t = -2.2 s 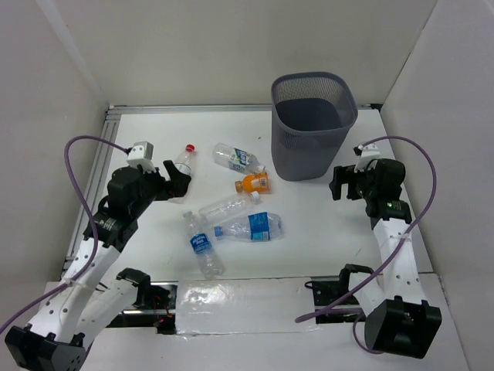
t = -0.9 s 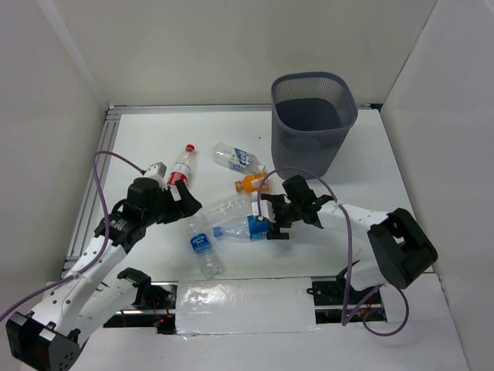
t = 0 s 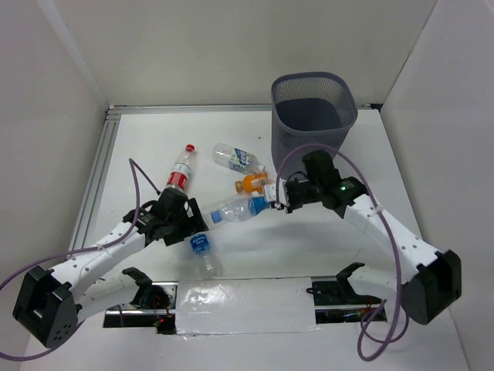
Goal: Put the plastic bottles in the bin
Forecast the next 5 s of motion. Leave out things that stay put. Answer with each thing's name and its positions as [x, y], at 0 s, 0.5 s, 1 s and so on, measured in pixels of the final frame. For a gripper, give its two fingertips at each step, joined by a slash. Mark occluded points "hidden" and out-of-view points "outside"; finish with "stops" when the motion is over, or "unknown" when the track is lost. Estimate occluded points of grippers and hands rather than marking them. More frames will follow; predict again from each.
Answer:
clear bottle with blue cap and blue label: [243, 208] [264, 133] [294, 124] hidden hidden hidden hidden hidden hidden hidden hidden
clear bottle with white cap and blue label: [202, 246] [200, 247] [201, 229] [223, 155] [289, 95] [297, 109] hidden hidden hidden hidden hidden
clear unlabelled bottle: [228, 209] [228, 209] [228, 209] [228, 209] [228, 209] [228, 209] [228, 208] [228, 176] [229, 117] [287, 74] hidden
bottle with red cap and red label: [181, 174] [181, 174] [181, 174] [181, 174] [181, 174] [181, 174] [181, 174] [181, 174] [181, 174] [182, 173] [197, 147]
robot's left gripper: [184, 238]/[207, 228] [183, 242]/[206, 233] [187, 244]/[202, 238] [222, 147]/[236, 149] [291, 72]/[305, 73] [275, 79]/[298, 80] [159, 174]/[185, 169] [149, 188]/[173, 180] [159, 162]/[182, 160] [173, 173]/[194, 176] [179, 172]/[188, 173]
robot's right gripper: [270, 201]/[269, 197] [300, 94]/[303, 91] [314, 111]/[337, 94] [341, 115]/[342, 115] [326, 162]/[333, 153] [284, 209]/[281, 179] [239, 217]/[227, 194] [227, 212]/[220, 200] [229, 128]/[229, 107] [289, 100]/[306, 78] [316, 108]/[332, 92]

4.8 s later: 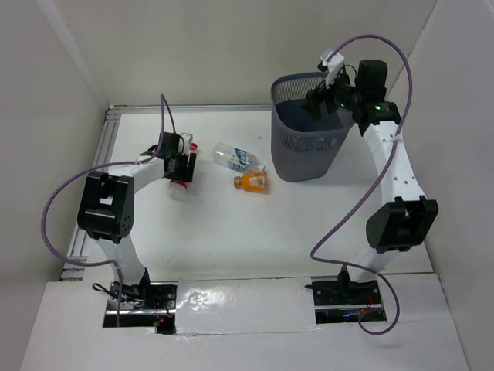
bottle with red cap and red label: [184, 172] [224, 99] [301, 60] [321, 108] [321, 108] [321, 108] [321, 108] [321, 108] [319, 113] [313, 124] [313, 124]
small orange bottle: [252, 182] [252, 182] [252, 182] [252, 182] [252, 182] hidden [246, 165] [303, 118] [308, 118] [302, 121] [302, 121]
clear bottle with blue-green-white label: [239, 159] [239, 159] [239, 159] [239, 159] [239, 159] [239, 156] [241, 154] [241, 154] [241, 154] [239, 155] [239, 146]
robot's left gripper: [173, 175]/[191, 178] [220, 106]/[232, 110] [301, 69]/[312, 74] [293, 81]/[315, 86] [182, 135]/[207, 136] [178, 189]/[201, 185] [188, 157]/[205, 144] [227, 152]/[241, 133] [238, 158]/[246, 136] [234, 161]/[240, 145] [224, 163]/[234, 148]
robot's right gripper: [302, 106]/[322, 86] [333, 121]/[333, 121] [320, 161]/[330, 143] [283, 190]/[284, 159] [253, 200]/[248, 176] [247, 187]/[245, 175] [244, 168]/[243, 149] [296, 113]/[317, 90] [320, 107]/[347, 90] [328, 110]/[355, 93] [332, 116]/[341, 110]

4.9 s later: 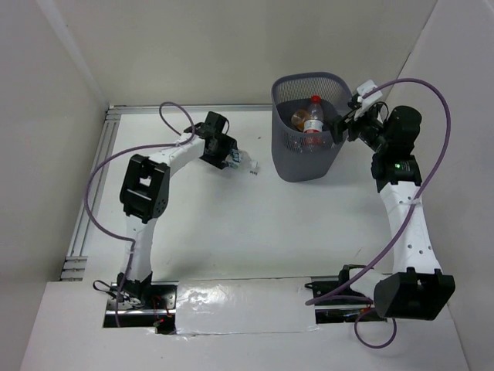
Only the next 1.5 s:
clear bottle with blue-green-white label: [234, 158] [271, 69] [305, 87] [303, 107]
robot's left gripper: [227, 164]/[235, 149] [248, 54]/[258, 47] [293, 91]/[313, 91] [270, 84]/[284, 86]
robot's right gripper: [326, 119]/[348, 103] [338, 125]/[338, 125] [328, 143]/[351, 126] [324, 154]/[348, 138]

